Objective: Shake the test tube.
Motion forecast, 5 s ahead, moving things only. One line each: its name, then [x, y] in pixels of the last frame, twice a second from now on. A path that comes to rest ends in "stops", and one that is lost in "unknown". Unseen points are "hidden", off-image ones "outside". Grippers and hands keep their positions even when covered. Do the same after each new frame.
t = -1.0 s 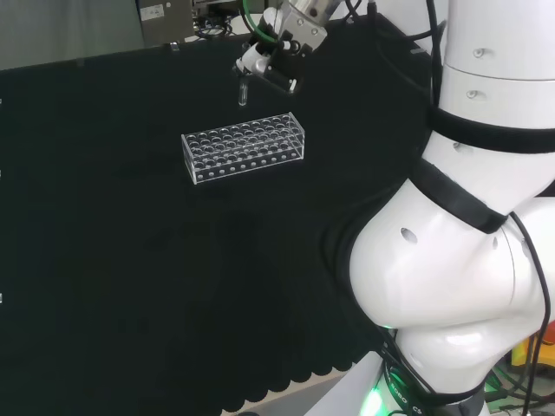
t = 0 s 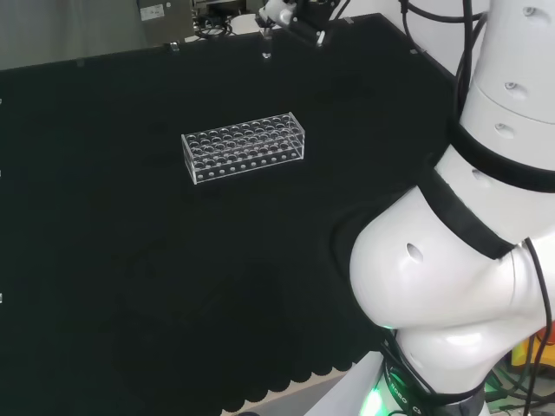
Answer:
clear test tube: [267, 42] [325, 34] [409, 30] [412, 34] [351, 47] [299, 55] [270, 55] [307, 57] [372, 54] [427, 49] [400, 47]
robot's hand: [273, 20] [325, 13] [417, 8] [427, 6] [351, 24] [272, 35] [260, 33] [310, 34] [370, 32] [430, 24] [399, 25]

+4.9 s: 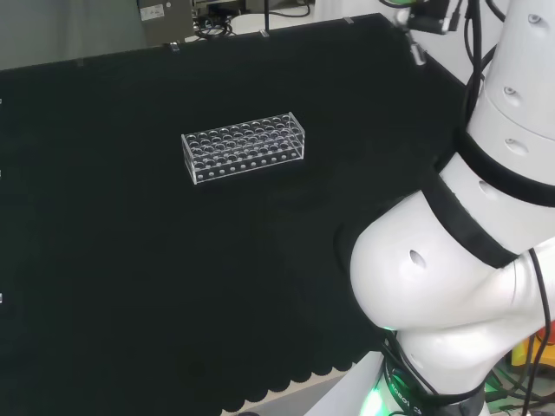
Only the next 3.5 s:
clear test tube: [415, 48] [340, 43] [264, 48] [277, 45] [315, 45] hidden hidden hidden
robot's hand: [411, 24] [335, 20] [238, 25] [271, 21] [331, 20] [310, 41] [423, 30] [507, 28]

